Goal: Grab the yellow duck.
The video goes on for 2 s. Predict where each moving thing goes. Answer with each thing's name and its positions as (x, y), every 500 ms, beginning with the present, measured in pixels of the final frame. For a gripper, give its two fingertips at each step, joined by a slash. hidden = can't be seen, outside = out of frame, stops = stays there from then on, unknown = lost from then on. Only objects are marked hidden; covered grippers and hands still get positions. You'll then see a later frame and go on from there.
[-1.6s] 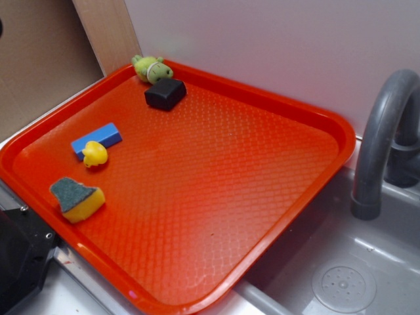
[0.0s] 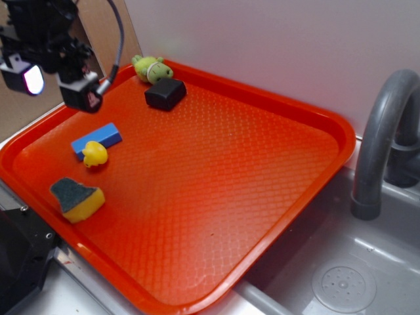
yellow rubber duck: (94, 154) (94, 154) (94, 154) (95, 153) (101, 127)
robot's right gripper: (55, 91)/(100, 105) (79, 119)/(121, 134) (92, 145)/(131, 160) (105, 154)/(129, 164) (107, 133)/(131, 144)

